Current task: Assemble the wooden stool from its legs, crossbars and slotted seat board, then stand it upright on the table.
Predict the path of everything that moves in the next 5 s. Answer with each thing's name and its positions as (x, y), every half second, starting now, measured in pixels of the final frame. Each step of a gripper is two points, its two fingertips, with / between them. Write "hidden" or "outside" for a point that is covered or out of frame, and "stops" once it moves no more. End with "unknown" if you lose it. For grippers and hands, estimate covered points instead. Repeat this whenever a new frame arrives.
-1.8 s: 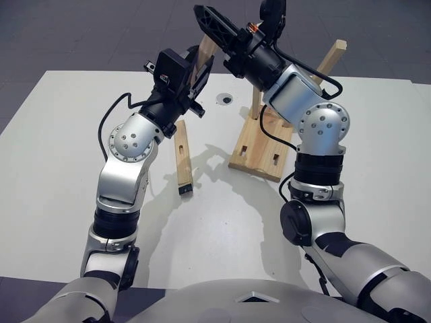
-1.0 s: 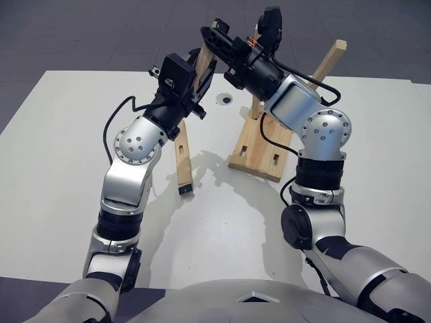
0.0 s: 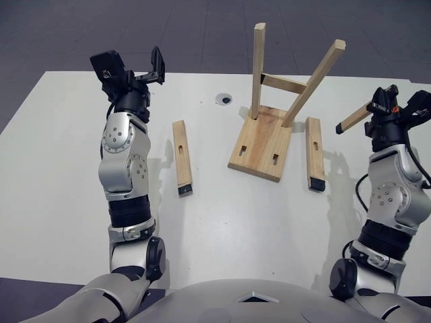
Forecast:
short wooden crossbar with black ends: (360, 114) (341, 133) (340, 135) (329, 137) (321, 137) stops
slotted wooden leg with black tip: (315, 153) (315, 153) (315, 153) (312, 155) (308, 158) stops
left gripper: (114, 54)/(156, 46) (122, 51)/(162, 43) (127, 48)/(168, 40) (123, 42)/(164, 32) (117, 37)/(159, 27) (109, 14)/(153, 10) (105, 0)/(151, 0) (105, 0)/(151, 0) (105, 0)/(150, 0) stops
right gripper: (379, 89)/(393, 86) (362, 114)/(374, 114) (358, 116)/(370, 116) (346, 114)/(356, 112) (328, 117)/(337, 114) (312, 137)/(322, 136) (314, 117)/(338, 118) (318, 87)/(354, 88) (317, 73)/(356, 72) (316, 58)/(359, 57) (337, 26)/(384, 25)

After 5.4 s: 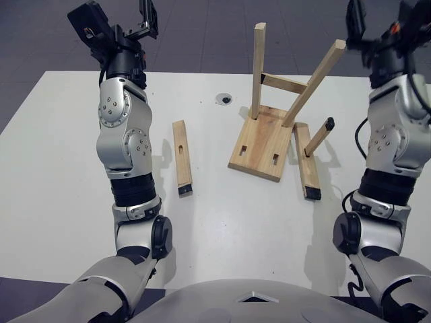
short wooden crossbar with black ends: (320, 137) (320, 138) (320, 138) (321, 139) (321, 139) (320, 138) (399, 86) (385, 35) (348, 16) (321, 36) (308, 41)
slotted wooden leg with black tip: (307, 161) (307, 161) (307, 161) (307, 161) (307, 161) (307, 160) (372, 99) (335, 60) (286, 46) (270, 56) (262, 58)
left gripper: (101, 3)/(145, 0) (98, 6)/(142, 0) (96, 15)/(139, 5) (95, 24)/(137, 9) (100, 31)/(141, 16) (110, 37)/(150, 28) (121, 47)/(162, 39) (163, 21)/(211, 18) (208, 0)/(251, 0) (240, 0)/(262, 0) (237, 0)/(258, 0)
right gripper: (354, 0)/(405, 0) (304, 80)/(343, 81) (299, 116)/(337, 117) (295, 153)/(330, 152) (298, 167)/(325, 165) (301, 167)/(318, 165) (360, 115)/(381, 116) (321, 74)/(348, 66) (275, 61)/(304, 45) (262, 80)/(288, 62) (260, 89)/(284, 71)

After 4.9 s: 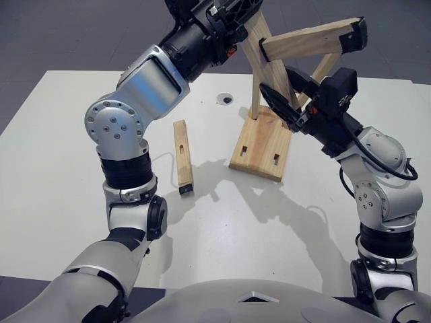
wooden stool seat with two fitted legs and crossbar: (275, 114) (275, 114) (275, 114) (274, 114) (273, 112) (273, 112) (273, 112) (271, 110) (269, 107) (266, 105) (266, 104)
short wooden crossbar with black ends: (313, 40) (289, 45) (266, 70) (249, 97) (252, 108) (252, 110) (252, 112) (253, 114) (254, 117) stops
slotted wooden leg with black tip: (267, 59) (245, 55) (225, 69) (210, 87) (217, 98) (218, 100) (220, 102) (221, 104) stops
left gripper: (240, 0)/(262, 0) (222, 0)/(242, 0) (206, 25)/(225, 26) (195, 53)/(215, 55) (203, 64)/(222, 67) (205, 67)/(223, 70) (207, 70)/(224, 73) (210, 74)/(226, 76) (212, 78)/(229, 80) (214, 82)/(231, 84) (205, 82)/(232, 84)
right gripper: (261, 84)/(286, 67) (256, 108)/(276, 86) (261, 148)/(281, 126) (265, 183)/(286, 162) (255, 181)/(276, 162) (258, 179)/(281, 162) (262, 176)/(286, 162) (263, 169)/(289, 156) (263, 157)/(290, 144) (262, 146)/(291, 133) (261, 144)/(290, 133)

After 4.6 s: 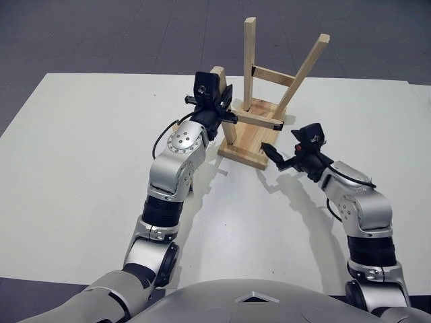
short wooden crossbar with black ends: (256, 120) (256, 120) (256, 120) (256, 120) (256, 120) (256, 120) (256, 120) (256, 120) (256, 120) (253, 114) (248, 107)
slotted wooden leg with black tip: (224, 106) (223, 106) (223, 106) (223, 106) (223, 106) (223, 106) (223, 106) (223, 106) (223, 106) (223, 98) (222, 89)
slotted wooden leg with black tip: (182, 157) (182, 157) (182, 157) (182, 158) (178, 157) (175, 133) (184, 33) (221, 24) (226, 31) (264, 43) (310, 57)
left gripper: (215, 83)/(232, 85) (202, 81)/(232, 84) (183, 110)/(215, 113) (165, 152)/(193, 154) (170, 158)/(186, 160) (166, 134)/(184, 137) (170, 24)/(202, 30) (208, 13)/(238, 31) (213, 24)/(240, 42) (175, 18)/(204, 30) (126, 8)/(158, 13)
right gripper: (262, 143)/(292, 131) (261, 144)/(290, 134) (283, 130)/(315, 124) (314, 106)/(351, 107) (325, 78)/(362, 86) (333, 25)/(371, 40) (249, 4)/(292, 7) (227, 0)/(254, 0) (240, 0)/(262, 0) (280, 8)/(301, 10) (327, 19)/(347, 23)

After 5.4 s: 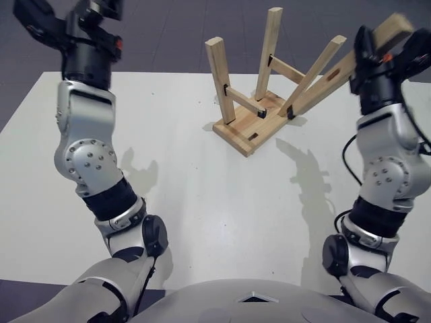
wooden stool seat with two fitted legs and crossbar: (272, 95) (273, 95) (275, 98) (274, 100) (273, 100) (270, 100) (268, 100) (264, 99) (262, 98) (263, 98) (266, 98)
short wooden crossbar with black ends: (245, 102) (246, 102) (259, 110) (285, 117) (283, 117) (280, 115) (278, 114) stops
slotted wooden leg with black tip: (222, 81) (223, 81) (230, 92) (251, 110) (249, 108) (246, 108) (244, 109) stops
slotted wooden leg with black tip: (347, 68) (305, 108) (317, 112) (329, 106) (327, 110) (322, 107) (316, 109) (311, 108) (309, 107) (311, 107) (314, 107)
left gripper: (88, 0)/(121, 0) (96, 0)/(117, 0) (98, 0)/(119, 0) (109, 0)/(130, 0) (126, 1)/(150, 0) (144, 5)/(171, 0) (149, 6)/(176, 0) (164, 3)/(193, 0) (178, 0)/(213, 0) (174, 0)/(209, 0) (162, 2)/(193, 1)
right gripper: (364, 27)/(384, 33) (327, 80)/(339, 90) (340, 83)/(352, 91) (342, 72)/(358, 79) (338, 78)/(354, 84) (331, 75)/(348, 81) (321, 77)/(339, 82) (314, 77)/(331, 82) (303, 87)/(323, 89) (317, 68)/(346, 72) (343, 33)/(381, 42)

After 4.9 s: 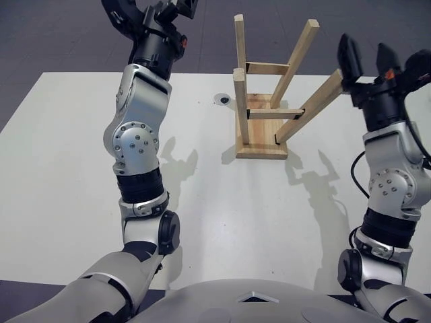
wooden stool seat with two fitted legs and crossbar: (266, 98) (267, 98) (268, 99) (269, 100) (270, 100) (274, 99) (277, 98) (276, 98) (275, 98) (267, 100) (262, 100)
short wooden crossbar with black ends: (275, 114) (275, 115) (275, 117) (275, 118) (275, 117) (276, 115) (277, 115) (280, 116) (276, 115) (255, 113) (242, 111)
slotted wooden leg with black tip: (241, 106) (241, 107) (241, 108) (241, 108) (242, 107) (243, 104) (245, 102) (247, 104) (243, 103) (225, 96) (214, 92)
slotted wooden leg with black tip: (315, 107) (314, 109) (314, 111) (314, 113) (314, 112) (314, 112) (315, 112) (318, 112) (313, 113) (286, 115) (270, 116)
left gripper: (164, 0)/(195, 0) (154, 9)/(185, 4) (144, 19)/(175, 9) (138, 27)/(169, 13) (146, 31)/(176, 18) (163, 41)/(196, 35) (182, 54)/(219, 54) (198, 66)/(235, 71) (186, 70)/(223, 77) (115, 69)/(152, 68) (73, 69)/(110, 63)
right gripper: (345, 35)/(383, 44) (335, 26)/(374, 36) (324, 17)/(365, 28) (323, 9)/(366, 19) (361, 1)/(406, 3) (383, 0)/(423, 0) (399, 8)/(430, 11) (400, 48)/(427, 64) (365, 89)/(402, 95) (315, 96)/(352, 86) (284, 100)/(322, 81)

